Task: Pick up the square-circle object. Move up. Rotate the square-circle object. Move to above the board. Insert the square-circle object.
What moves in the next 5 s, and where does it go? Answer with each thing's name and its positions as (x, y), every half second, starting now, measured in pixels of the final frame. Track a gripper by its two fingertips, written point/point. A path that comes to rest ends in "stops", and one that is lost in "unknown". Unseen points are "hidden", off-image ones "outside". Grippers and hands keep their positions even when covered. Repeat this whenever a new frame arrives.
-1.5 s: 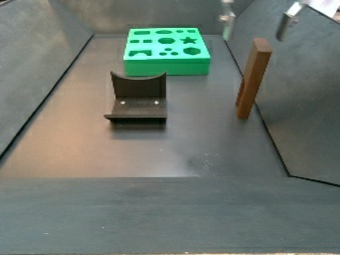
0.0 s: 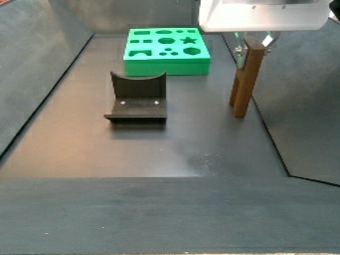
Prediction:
brown square-circle peg: (247, 76) (250, 68) (251, 57) (242, 41) (221, 27) (221, 52) (219, 64) (218, 73) stops
gripper: (238, 66)/(257, 66) (239, 67)/(258, 67) (243, 51)/(263, 50) (230, 17)/(250, 17) (214, 5)/(235, 5) (211, 39)/(231, 39) (200, 63)/(233, 63) (197, 44)/(240, 44) (201, 23)/(248, 26) (203, 21)/(248, 29) (206, 20)/(245, 32)

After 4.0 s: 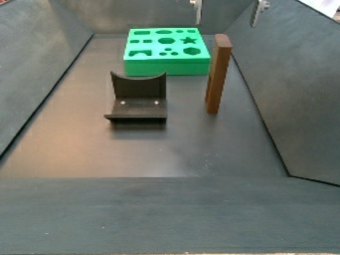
brown square-circle peg: (218, 73) (218, 73) (218, 73) (218, 73) (218, 73) (218, 73) (219, 73) (227, 62) (240, 38) (253, 15) (249, 1)
gripper: (201, 23)/(248, 26) (203, 21)/(248, 29) (206, 20)/(245, 32) (212, 18)/(239, 33) (218, 18)/(232, 34) (218, 32)/(228, 50) (216, 58)/(221, 70) (225, 46)/(229, 54) (240, 14)/(246, 21) outside outside

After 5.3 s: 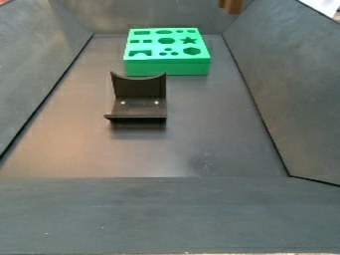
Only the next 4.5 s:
brown square-circle peg: (231, 1) hidden hidden hidden hidden hidden (185, 3) (186, 5) (187, 8) (188, 12)
gripper: outside outside outside outside outside outside outside outside outside (182, 1)/(194, 1)

